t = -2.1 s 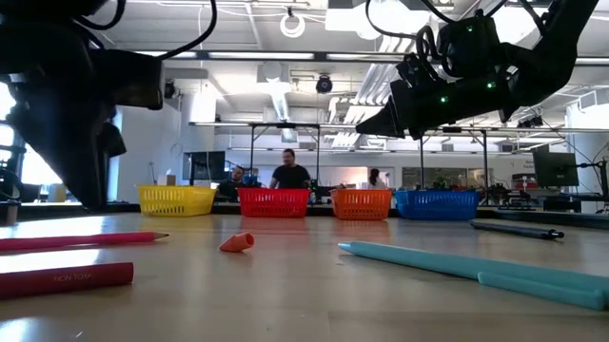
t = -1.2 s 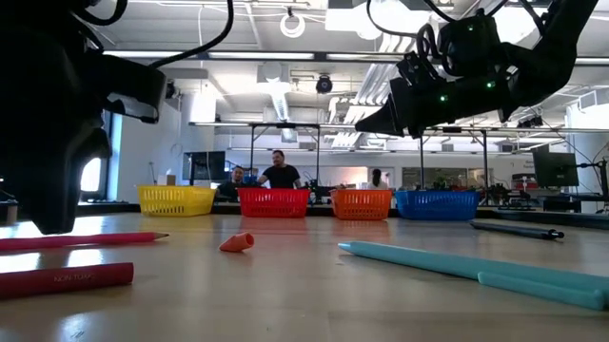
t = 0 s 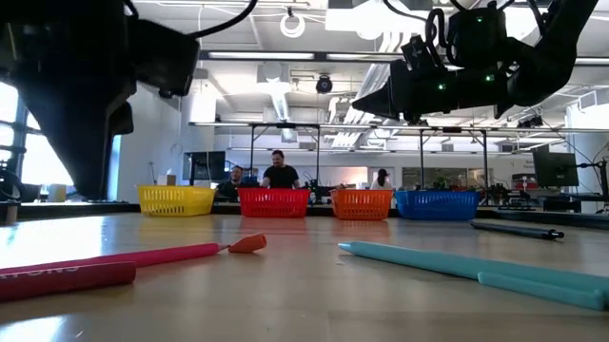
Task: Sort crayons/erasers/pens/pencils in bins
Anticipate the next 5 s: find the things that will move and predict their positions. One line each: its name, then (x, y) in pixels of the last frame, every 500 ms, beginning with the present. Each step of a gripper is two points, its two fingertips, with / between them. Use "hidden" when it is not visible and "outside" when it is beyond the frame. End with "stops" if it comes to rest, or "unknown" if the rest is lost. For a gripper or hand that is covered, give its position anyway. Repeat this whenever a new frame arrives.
red pencil: (109, 260) (109, 260) (109, 260) (109, 260) (103, 252) (91, 242) (64, 228) (61, 227) (57, 226) (57, 226) (67, 219)
robot's left gripper: (91, 198)/(86, 195) (136, 203)/(133, 198) (173, 222)/(181, 223) (140, 256)/(146, 263) (120, 273)/(120, 276) (98, 232)/(98, 232) (107, 202)/(107, 202) (104, 186)/(104, 186) (90, 217)/(91, 221) (81, 234)/(80, 235) (116, 217)/(116, 217)
robot's right gripper: (353, 106)/(353, 106) (352, 104)/(352, 104) (366, 81)/(366, 81) (393, 68)/(393, 68) (402, 68)/(402, 68) (402, 77)/(402, 77) (383, 44)/(383, 44) (374, 60)/(374, 60) (368, 77)/(368, 77) (367, 78)/(367, 78) (372, 100)/(372, 100)

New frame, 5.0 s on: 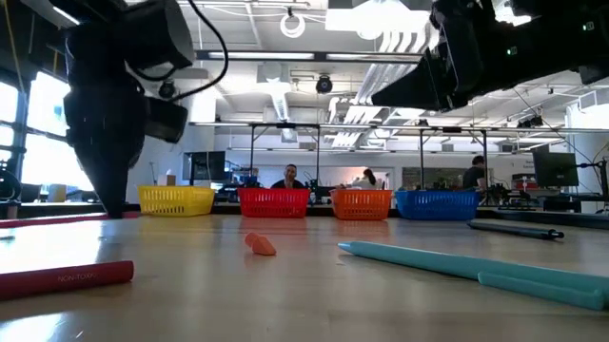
red pencil: (67, 219) (75, 222) (83, 225) (91, 227) (96, 227) (113, 227) (142, 227) (174, 228) (187, 228) stops
robot's left gripper: (116, 217)/(116, 217) (175, 216)/(175, 216) (147, 204)/(147, 204) (15, 218)/(5, 217) outside (17, 234)/(17, 234) (57, 235)/(57, 235) (84, 238)/(84, 238) (96, 242)/(96, 242) (101, 240)/(101, 240) (110, 236)/(109, 236)
robot's right gripper: (372, 100)/(372, 100) (373, 118)/(373, 118) (364, 121)/(364, 121) (365, 119)/(365, 119) (364, 118)/(364, 118) (362, 110)/(362, 110) (309, 113)/(309, 113) (282, 162)/(284, 165) (286, 179)/(295, 185) (252, 216)/(252, 213) (243, 240)/(242, 239)

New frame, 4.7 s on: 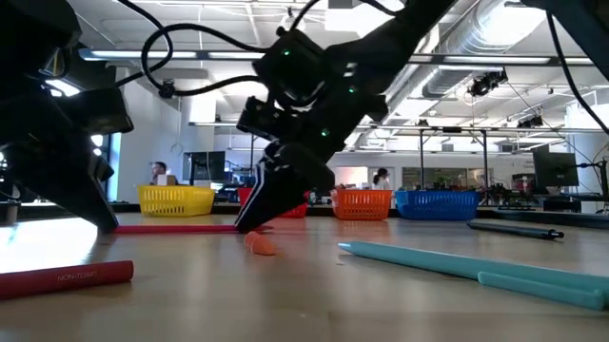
red pencil: (190, 229) (189, 229) (189, 229) (205, 228) (242, 169) (311, 162) (387, 171) (448, 178) hidden hidden hidden
robot's left gripper: (103, 239)/(103, 239) (114, 233)/(111, 233) (124, 189)/(113, 182) (140, 133)/(131, 123) (136, 134)/(132, 129) (135, 130)/(134, 128) (135, 128)/(135, 128) (137, 128)/(137, 128) (139, 129)/(139, 129) stops
robot's right gripper: (243, 233)/(242, 229) (245, 242)/(245, 242) (247, 244)/(247, 244) (247, 231)/(247, 231) (273, 171)/(274, 171) (367, 122)/(367, 122) (460, 160)/(460, 160) (455, 175)/(455, 174) (445, 160)/(450, 158) (467, 173)/(470, 173) (512, 210)/(528, 212)

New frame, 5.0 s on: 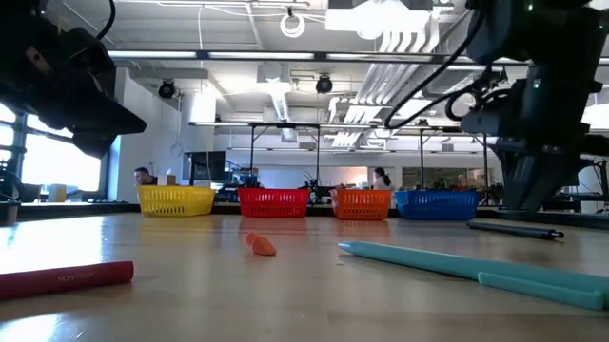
black pen: (516, 230) (504, 228) (438, 182) (336, 107) (251, 46) (235, 40) (218, 34) (209, 32) (218, 56) (203, 113) (193, 153)
robot's left gripper: (142, 126)/(142, 126) (144, 121)/(144, 121) (158, 114)/(157, 109) (179, 57)/(172, 39) (178, 37)/(167, 16) (179, 23)/outside (209, 4)/outside outside (238, 4)/(238, 3) (222, 90)/(223, 90) (212, 148)/(212, 148)
robot's right gripper: (512, 210)/(528, 212) (510, 234)/(515, 234) (435, 203)/(436, 203) (325, 63)/(326, 65) (234, 52)/(235, 54) (205, 33)/(206, 35) (207, 32)/(207, 33) (206, 27)/(209, 38) (210, 67)/(223, 88) (224, 107)/(228, 112) (224, 107)/(225, 107)

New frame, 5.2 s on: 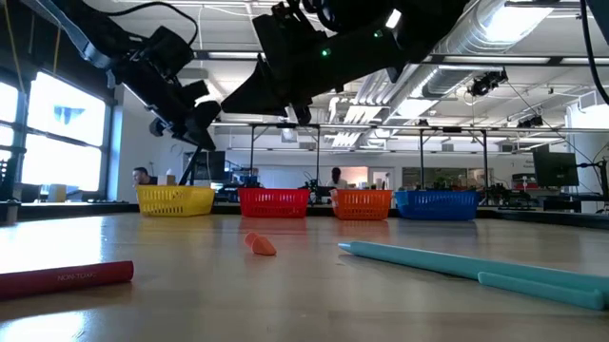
teal pen: (485, 272) (485, 272) (485, 272) (485, 272) (485, 272) (406, 246) (320, 219) (272, 169) (254, 100) (233, 47) (234, 47)
robot's left gripper: (212, 149)/(213, 149) (211, 147)/(216, 146) (228, 99)/(228, 99) (212, 63)/(212, 63) (204, 54)/(204, 54) (208, 75)/(208, 75) (212, 74)/(212, 74) (217, 79)/(217, 79) (217, 68)/(214, 61) (223, 44)/(218, 26) (243, 24)/(239, 8)
robot's right gripper: (224, 107)/(225, 107) (225, 107)/(225, 107) (305, 121)/(305, 121) (420, 123)/(421, 124) (452, 248)/(483, 249) (452, 287)/(454, 287) (319, 176)/(320, 176) (267, 186)/(267, 186) (255, 106)/(255, 106) (235, 52)/(235, 52) (236, 54)/(236, 54)

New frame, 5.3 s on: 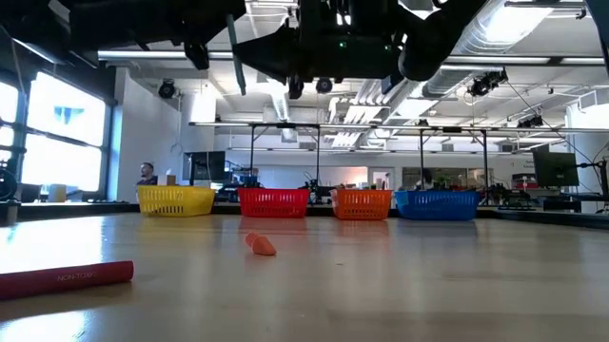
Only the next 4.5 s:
teal pen: (234, 47) (226, 64) (217, 80) (207, 100) (191, 131) (175, 161) hidden hidden hidden hidden
robot's left gripper: (247, 7)/(246, 2) (248, 17)/(248, 16) (245, 26)/(245, 26) (222, 90)/(223, 89) (200, 147)/(200, 147) (191, 159)/(193, 160) (195, 154)/(202, 155) (227, 98)/(228, 97) (220, 61)/(220, 61) (205, 36)/(205, 36)
robot's right gripper: (236, 52)/(236, 53) (235, 62)/(240, 75) (239, 86)/(248, 102) (243, 102)/(250, 113) (245, 107)/(245, 107) (245, 107)/(245, 108) (245, 107)/(245, 108) (274, 116)/(274, 117) (482, 152)/(481, 157) outside

